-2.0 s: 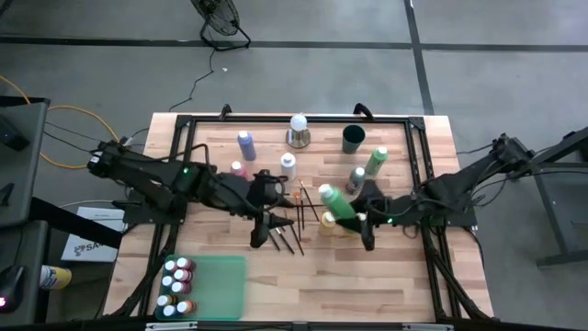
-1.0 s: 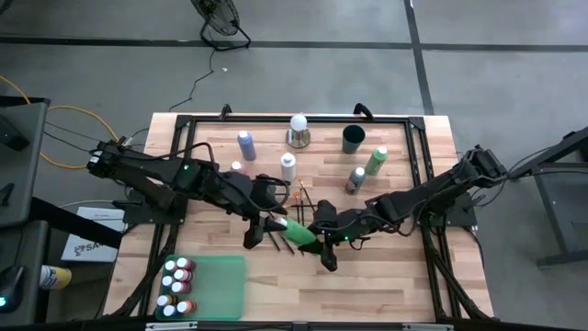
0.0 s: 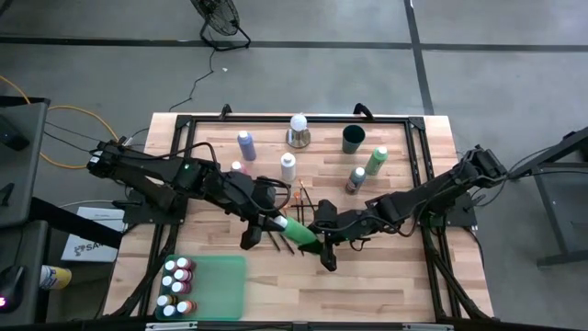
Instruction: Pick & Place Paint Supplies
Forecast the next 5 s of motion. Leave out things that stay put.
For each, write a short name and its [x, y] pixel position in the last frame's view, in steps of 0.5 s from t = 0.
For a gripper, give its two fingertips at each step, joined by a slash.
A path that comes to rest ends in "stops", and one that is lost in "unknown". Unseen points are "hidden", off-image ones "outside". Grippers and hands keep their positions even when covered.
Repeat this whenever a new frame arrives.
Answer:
light green paint bottle: [296, 231] [282, 244] [239, 269] [205, 284] [196, 290] stops
robot's left gripper: [284, 222]/[283, 230] [270, 230]/[269, 238] [226, 261]/[227, 269] [198, 278]/[200, 287] [193, 285]/[194, 294] [187, 289]/[189, 297] [186, 287]/[188, 299] [183, 278]/[187, 299] [198, 259]/[203, 278] [214, 244]/[219, 263] [216, 242]/[221, 260]
robot's right gripper: [298, 247]/[299, 235] [307, 255]/[307, 236] [316, 235]/[319, 216] [314, 229]/[318, 212] [314, 229]/[318, 211] [314, 229]/[318, 211] [314, 229]/[318, 212] [315, 229]/[319, 211] [363, 212]/[372, 198] [376, 236]/[387, 225] [363, 243]/[374, 231]

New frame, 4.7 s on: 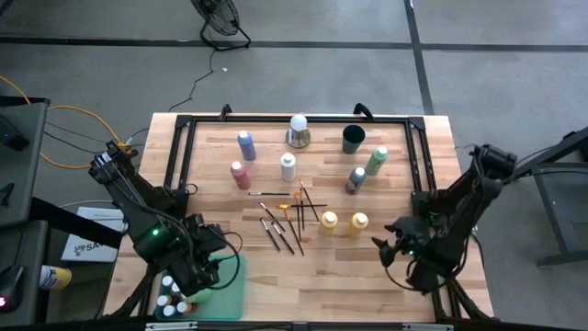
yellow paint bottle: [357, 224] [357, 224] [357, 224] [355, 221] [352, 217] [351, 214] [351, 213] [348, 215] [347, 214] [342, 213] [337, 211]
robot's left gripper: [216, 242]/[221, 260] [216, 242]/[221, 260] [216, 242]/[221, 260] [215, 243]/[221, 260] [215, 243]/[222, 260] [215, 243]/[222, 260] [215, 243]/[222, 260] [215, 243]/[221, 260] [215, 243]/[221, 260] [229, 242]/[234, 259] [256, 213]/[260, 232]
robot's right gripper: [372, 237]/[383, 226] [359, 244]/[371, 232] [351, 239]/[363, 228] [343, 231]/[356, 221] [340, 222]/[351, 214] [340, 219]/[350, 213] [340, 220]/[350, 214] [340, 221]/[349, 214] [340, 219]/[349, 211] [346, 212]/[354, 201] [332, 223]/[334, 208]

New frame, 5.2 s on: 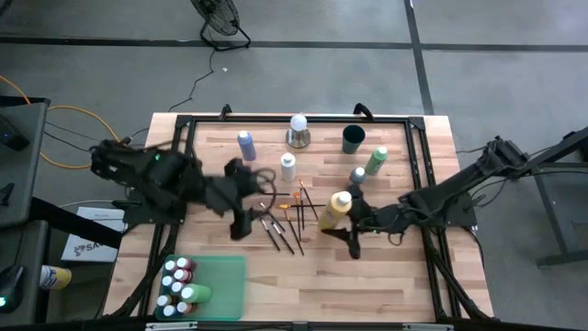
yellow paint bottle: [335, 211] [304, 214] [291, 215] [291, 215] [291, 216] [291, 217] [285, 221] [264, 236] [232, 257] [206, 269] [195, 270]
robot's left gripper: [267, 192]/[270, 212] [289, 184]/[290, 204] [286, 192]/[285, 213] [294, 198]/[294, 219] [295, 199]/[294, 217] [294, 205]/[293, 214] [289, 208]/[288, 217] [263, 224]/[262, 233] [232, 252]/[233, 261] [207, 259]/[210, 266] [196, 261]/[199, 269]
robot's right gripper: [321, 229]/[323, 215] [292, 228]/[294, 214] [284, 234]/[286, 221] [284, 234]/[286, 220] [286, 234]/[288, 221] [286, 235]/[288, 221] [285, 236]/[289, 218] [291, 244]/[293, 225] [293, 239]/[296, 221] [292, 235]/[296, 217] [291, 232]/[297, 215]

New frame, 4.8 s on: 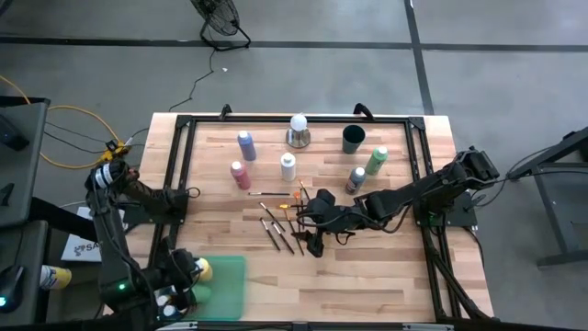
robot's left gripper: [199, 260]/[202, 268] [194, 263]/[197, 270] [199, 265]/[201, 272] [200, 263]/[202, 271] [195, 261]/[199, 274] [198, 254]/[202, 268] [211, 238]/[216, 252] [215, 241]/[220, 255] [214, 242]/[220, 255] [214, 242]/[220, 255] [226, 237]/[231, 250]
robot's right gripper: [291, 233]/[297, 215] [291, 232]/[297, 214] [291, 231]/[297, 215] [291, 231]/[297, 215] [291, 230]/[297, 214] [322, 218]/[330, 203] [347, 250]/[356, 234] [330, 233]/[342, 220] [320, 222]/[334, 212] [318, 214]/[330, 207] [318, 225]/[325, 218]

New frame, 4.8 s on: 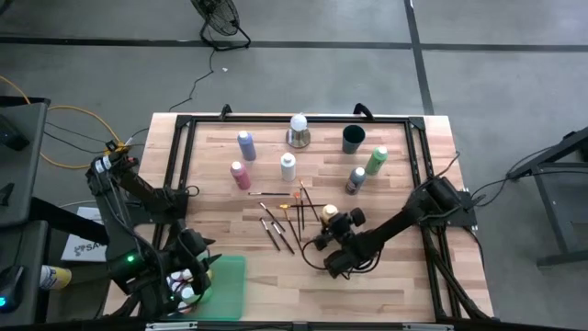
yellow paint bottle: [329, 217] [318, 218] [307, 219] [298, 221] [294, 226] [290, 225] [291, 226] [291, 227] [283, 233] [244, 254] [222, 266]
robot's left gripper: [216, 241]/[222, 253] [255, 223]/[257, 239] [282, 211]/[281, 226] [285, 210]/[285, 225] [287, 208]/[287, 223] [288, 208]/[288, 223] [290, 211]/[290, 226] [290, 217]/[289, 226] [282, 219]/[282, 228] [248, 238]/[248, 247] [219, 257]/[221, 266]
robot's right gripper: [320, 217]/[328, 212] [312, 243]/[315, 234] [301, 239]/[302, 229] [297, 236]/[298, 225] [288, 240]/[289, 230] [283, 239]/[284, 229] [283, 239]/[284, 229] [283, 240]/[284, 229] [285, 250]/[286, 233] [299, 241]/[301, 223] [298, 233]/[302, 216]

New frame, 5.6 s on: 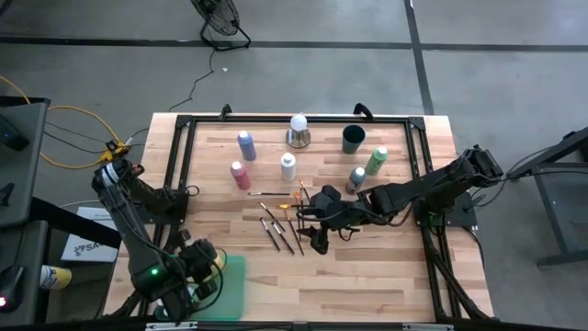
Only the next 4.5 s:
robot's left gripper: [210, 253]/[213, 260] [204, 257]/[208, 264] [199, 260]/[204, 269] [198, 255]/[205, 269] [201, 248]/[207, 263] [216, 221]/[222, 236] [233, 191]/[240, 206] [235, 179]/[244, 193] stops
robot's right gripper: [297, 230]/[302, 214] [296, 226]/[302, 211] [296, 226]/[302, 211] [296, 226]/[302, 211] [324, 211]/[333, 199] [356, 216]/[368, 207] [350, 210]/[364, 203] [350, 196]/[364, 193] [345, 197]/[361, 191] [344, 184]/[363, 181]

